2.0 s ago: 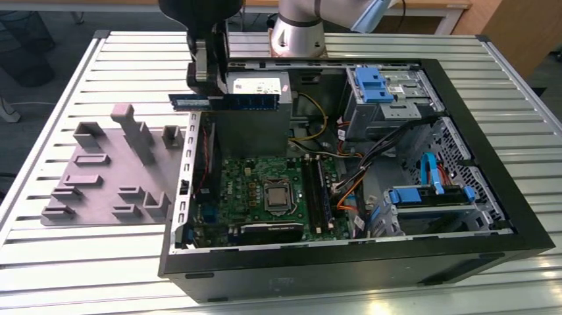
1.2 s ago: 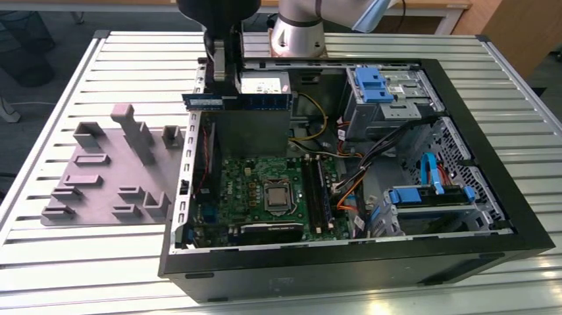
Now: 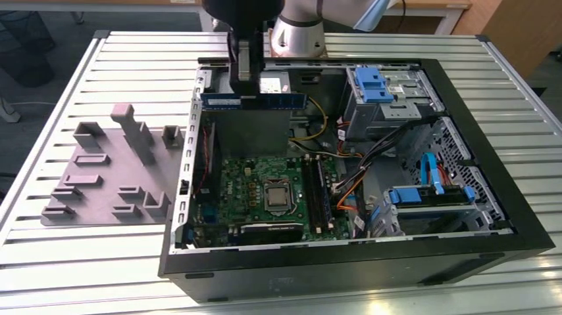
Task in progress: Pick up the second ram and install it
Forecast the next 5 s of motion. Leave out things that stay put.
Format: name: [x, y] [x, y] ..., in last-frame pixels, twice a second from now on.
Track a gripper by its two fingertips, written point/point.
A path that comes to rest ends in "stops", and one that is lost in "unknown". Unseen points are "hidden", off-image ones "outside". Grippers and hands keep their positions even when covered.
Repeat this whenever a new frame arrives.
blue RAM stick: [254, 101] [262, 101] [270, 101] [278, 101] [286, 101] [293, 101] [301, 101] [309, 101] [316, 101] [322, 101] [327, 101]
gripper: [251, 112]/[251, 114] [259, 112]/[259, 114] [266, 112]/[266, 114] [273, 112]/[273, 114] [280, 112]/[280, 114] [288, 112]/[288, 114] [298, 112]/[298, 114] [303, 111]/[303, 114] [309, 111]/[309, 113] [317, 111]/[317, 113] [324, 111]/[324, 113]

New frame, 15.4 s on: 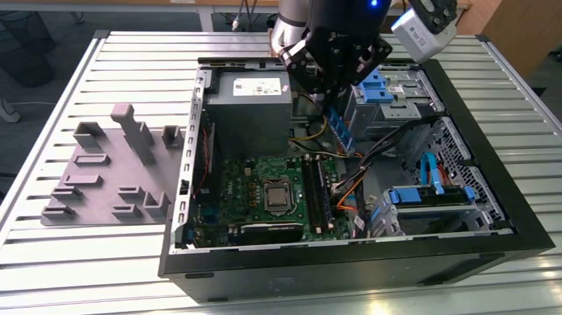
blue RAM stick: [331, 114] [330, 115] [330, 117] [329, 119] [329, 121] [329, 125] [330, 129] [330, 133] [330, 137] stops
gripper: [325, 117]/[322, 118] [324, 118]/[322, 118] [324, 118]/[321, 118] [324, 119]/[321, 119] [325, 121]/[322, 121] [325, 125]/[322, 125] [324, 129]/[322, 129] [327, 132]/[324, 132] [327, 136]/[325, 136] stops

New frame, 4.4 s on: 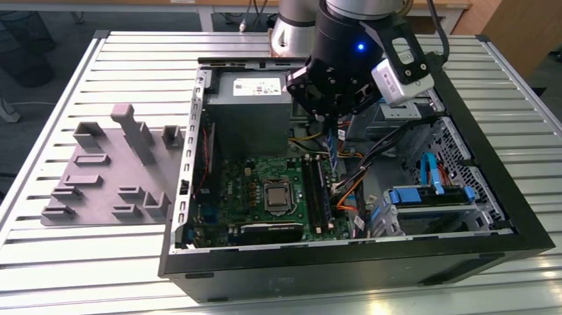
blue RAM stick: [330, 140] [330, 141] [330, 142] [329, 146] [329, 150] [328, 154] [327, 157] [327, 162] [326, 166] [325, 170] [324, 174]
gripper: [327, 137]/[325, 137] [327, 137]/[325, 137] [327, 138]/[324, 138] [327, 139]/[324, 139] [326, 143]/[324, 143] [325, 146]/[323, 146] [324, 151]/[322, 151] [323, 154]/[321, 154] [322, 158]/[320, 158] [321, 161]/[319, 161] [321, 164]/[318, 164]

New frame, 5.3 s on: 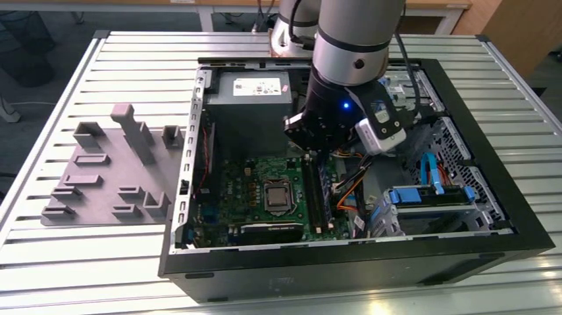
blue RAM stick: [323, 177] [323, 178] [323, 179] [322, 183] [322, 186] [321, 189] [320, 191] [320, 193] stops
gripper: [320, 166]/[318, 166] [319, 168]/[317, 168] [319, 168]/[317, 168] [318, 171]/[316, 171] [318, 174]/[316, 174] [318, 177]/[315, 177] [317, 179]/[315, 179] [317, 182]/[315, 182] stops

